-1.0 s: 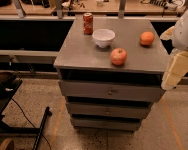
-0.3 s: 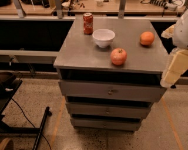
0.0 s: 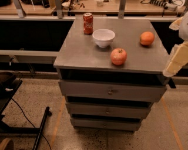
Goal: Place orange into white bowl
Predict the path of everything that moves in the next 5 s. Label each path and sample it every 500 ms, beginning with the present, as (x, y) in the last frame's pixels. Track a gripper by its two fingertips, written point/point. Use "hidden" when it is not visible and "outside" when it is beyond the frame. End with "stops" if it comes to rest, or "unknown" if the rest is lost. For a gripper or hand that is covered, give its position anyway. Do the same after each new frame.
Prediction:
orange: (147, 38) (147, 38) (147, 38) (147, 38) (147, 38) (147, 38) (147, 38) (147, 38) (147, 38) (147, 38) (145, 34)
robot gripper: (167, 74)/(171, 27) (165, 52)/(174, 23) (164, 42)/(176, 20) (162, 40)/(174, 19) (155, 37)/(167, 21) (151, 34)/(160, 24) (150, 34)/(157, 27) (148, 36)/(153, 30) (142, 39)/(146, 33) (138, 42)/(142, 34) (136, 38)/(140, 30)

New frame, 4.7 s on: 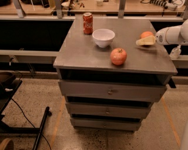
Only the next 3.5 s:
orange: (147, 38) (145, 31) (142, 24) (134, 19) (117, 19) (107, 22) (101, 25) (104, 34)
robot gripper: (137, 43)/(141, 35) (135, 36)/(140, 27) (133, 29)/(138, 20) (126, 24)/(131, 15) (109, 23)/(114, 14) (101, 27)/(106, 17) (95, 32)/(100, 21) (98, 35)/(104, 25)

